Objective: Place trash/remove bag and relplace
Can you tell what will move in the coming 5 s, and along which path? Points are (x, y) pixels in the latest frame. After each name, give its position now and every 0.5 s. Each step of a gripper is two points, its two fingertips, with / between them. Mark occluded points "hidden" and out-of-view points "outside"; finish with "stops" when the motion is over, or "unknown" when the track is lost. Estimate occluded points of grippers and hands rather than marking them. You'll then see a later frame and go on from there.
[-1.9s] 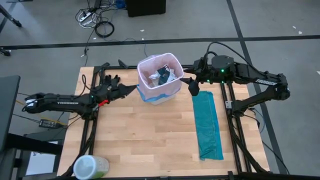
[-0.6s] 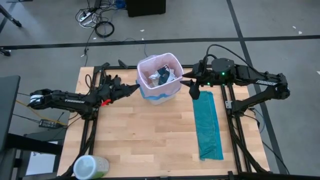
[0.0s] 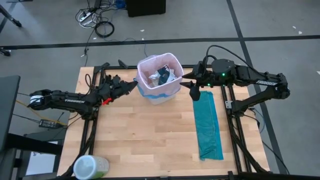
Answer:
robot's left gripper: (139, 82)/(139, 81) (139, 82)/(139, 81) (136, 83)/(136, 82) (138, 84)/(138, 84) (136, 82)/(136, 81) (135, 80)/(135, 79) (136, 82)/(137, 81) (135, 79)/(135, 79) (135, 77)/(135, 77) (135, 76)/(135, 76) (135, 75)/(135, 75)
robot's right gripper: (180, 83)/(181, 77) (180, 83)/(181, 77) (180, 84)/(181, 79) (180, 84)/(181, 79) (179, 84)/(181, 79) (179, 84)/(181, 79) (179, 84)/(181, 79) (180, 81)/(182, 76) (184, 76)/(188, 72) (182, 74)/(183, 73) (175, 72)/(175, 72)

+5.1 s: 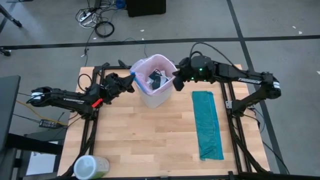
pink trash bag with blue drawstring: (154, 75) (153, 73) (151, 72) (148, 65) (150, 59) (151, 56) (151, 57) (151, 57) (151, 57) (151, 56) (153, 54)
white plastic bin: (155, 81) (155, 78) (155, 79) (151, 79) (149, 80) stops
robot's left gripper: (135, 75)/(135, 75) (128, 63)/(128, 63) (124, 54)/(124, 54) (118, 32)/(118, 32) (118, 0)/(118, 0) (134, 9)/(134, 9) stops
robot's right gripper: (171, 73)/(171, 73) (165, 79)/(165, 79) (172, 64)/(172, 64) (179, 72)/(180, 71) (182, 71)/(183, 70) (179, 63)/(182, 59) (178, 62)/(181, 59) (175, 66)/(178, 62) (175, 65)/(176, 63) (173, 65)/(173, 65) (182, 52)/(182, 52)

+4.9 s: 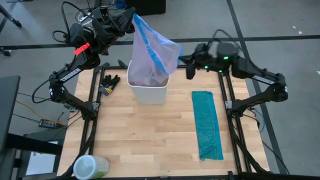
pink trash bag with blue drawstring: (151, 55) (162, 48) (163, 54) (163, 49) (153, 41) (132, 40) (142, 51) (148, 54) (149, 56) (149, 55) (147, 51)
robot's left gripper: (135, 8)/(134, 8) (128, 1)/(128, 1) outside outside outside outside (158, 6)/(158, 6) (164, 12)/(164, 12) (166, 14)/(166, 14) (167, 15)/(167, 15) (158, 4)/(158, 4)
robot's right gripper: (178, 57)/(179, 57) (200, 41)/(200, 41) (234, 38)/(234, 38) (202, 70)/(202, 69) (203, 71)/(203, 70) (182, 53)/(182, 50) (179, 34)/(186, 23) (169, 38)/(175, 27) (166, 35)/(171, 25) (165, 31)/(167, 27) (163, 35)/(164, 34)

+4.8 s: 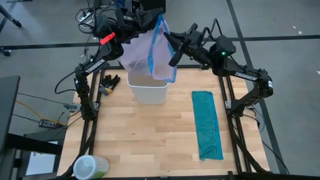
pink trash bag with blue drawstring: (149, 52) (145, 49) (142, 45) (139, 41) (145, 39) (144, 43) (144, 48) (144, 48) (146, 50) stops
robot's left gripper: (161, 9)/(161, 9) outside outside outside outside outside outside outside (155, 3)/(155, 3) (156, 4)/(156, 4) outside
robot's right gripper: (165, 31)/(165, 30) (162, 39)/(162, 39) (161, 47)/(161, 47) (162, 58)/(162, 58) (169, 46)/(171, 44) (168, 47)/(173, 38) (146, 50)/(151, 41) (147, 43)/(152, 34) (144, 45)/(148, 37) (146, 40)/(147, 39) (145, 53)/(145, 53)

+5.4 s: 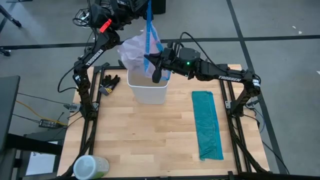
pink trash bag with blue drawstring: (143, 51) (140, 44) (133, 36) (131, 38) (110, 30) (102, 54) (108, 70) (116, 82) (116, 84) (114, 87) (114, 87)
robot's left gripper: outside outside outside outside outside outside (93, 29)/(93, 29) (97, 40)/(97, 40) (104, 51)/(108, 56) (103, 66)/(107, 71) (101, 70)/(105, 75)
robot's right gripper: (144, 63)/(144, 63) (145, 68)/(147, 65) (160, 57)/(162, 51) (175, 57)/(177, 51) (173, 65)/(175, 59) (171, 69)/(174, 63) (171, 69)/(173, 64) (171, 70)/(173, 65) (174, 78)/(177, 69) (176, 79)/(179, 70) (178, 78)/(181, 69)

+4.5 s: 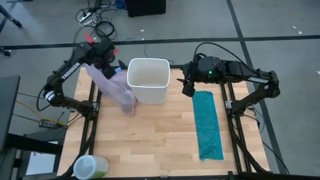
robot's left gripper: (103, 66)/(107, 71) (101, 70)/(105, 75) (100, 51)/(105, 57) (87, 40)/(93, 46) (118, 55)/(123, 58) (141, 69)/(144, 73) (143, 71)/(146, 75) (143, 71)/(146, 75) (143, 71)/(146, 75) (143, 70)/(146, 74) (152, 72)/(154, 76)
robot's right gripper: (176, 79)/(179, 70) (178, 78)/(181, 69) (179, 77)/(182, 68) (180, 77)/(183, 69) (188, 79)/(193, 72) (198, 106)/(204, 102) (203, 119)/(209, 118) (213, 124)/(219, 123) (216, 124)/(222, 123) (217, 126)/(220, 125) (208, 126)/(208, 126)

